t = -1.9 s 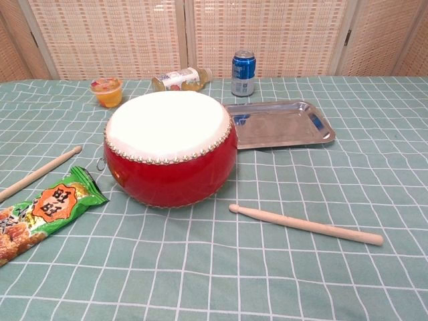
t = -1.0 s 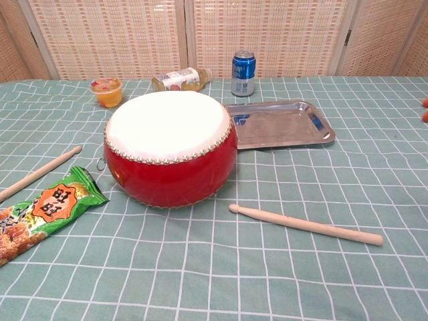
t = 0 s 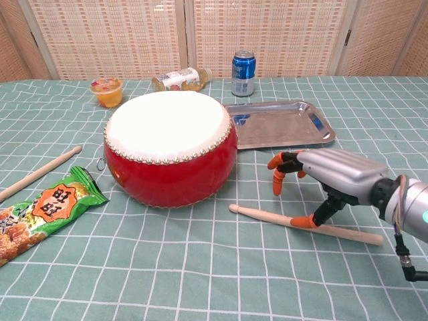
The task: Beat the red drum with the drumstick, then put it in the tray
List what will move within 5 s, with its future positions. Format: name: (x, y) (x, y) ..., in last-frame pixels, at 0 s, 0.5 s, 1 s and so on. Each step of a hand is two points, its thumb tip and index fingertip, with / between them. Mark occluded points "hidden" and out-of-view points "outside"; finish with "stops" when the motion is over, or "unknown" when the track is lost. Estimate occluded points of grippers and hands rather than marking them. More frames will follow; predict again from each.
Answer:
wooden drumstick: (306, 225) (297, 220) (293, 218) (289, 206) (304, 146) (335, 104) (336, 120) (342, 122) (343, 122) (333, 123) (334, 135)
five-fingered robot hand: (292, 222)/(277, 194) (279, 223)/(267, 203) (272, 224)/(261, 208) (273, 214)/(265, 202) (297, 152)/(292, 141) (333, 102)/(329, 94) (340, 104)/(331, 96) (338, 112)/(323, 102) (332, 133)/(320, 124) (319, 148)/(316, 140) (309, 153)/(332, 148)

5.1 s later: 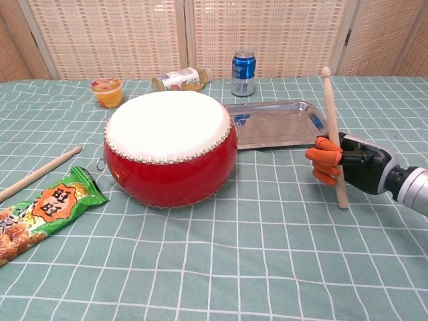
wooden drumstick: (334, 138) (345, 130) (344, 99) (282, 73) (238, 70) (223, 73) (238, 88) (229, 67) (236, 79) (238, 92) (236, 88)
five-fingered robot hand: (307, 153)/(336, 150) (312, 138)/(346, 144) (314, 122)/(353, 124) (282, 94)/(309, 88) (249, 86)/(266, 79) (234, 90)/(251, 82) (250, 101)/(264, 94) (240, 83)/(257, 76) (246, 93)/(262, 86) (247, 104)/(263, 97) (245, 102)/(261, 94)

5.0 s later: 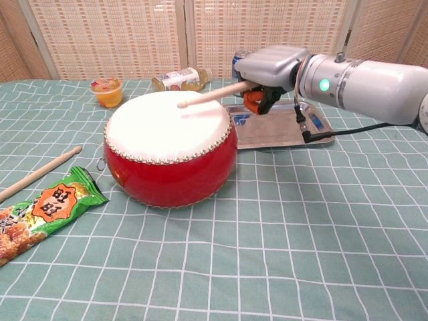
wooden drumstick: (236, 88) (232, 67) (241, 92) (238, 72) (241, 76) (244, 66) (241, 78) (243, 72) (265, 58) (287, 91) (282, 119)
five-fingered robot hand: (245, 102)/(261, 94) (242, 83)/(259, 77) (252, 103)/(267, 98) (243, 90)/(261, 84) (251, 90)/(267, 84) (249, 85)/(267, 80) (249, 92)/(265, 87) (249, 88)/(267, 84) (265, 76)/(284, 72) (292, 104)/(304, 98) (291, 121)/(289, 109)

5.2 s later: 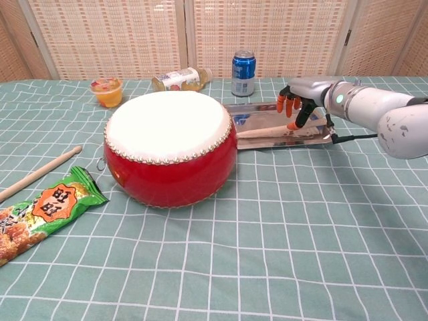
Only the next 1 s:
five-fingered robot hand: (288, 126)/(280, 112) (312, 104)/(301, 84) outside

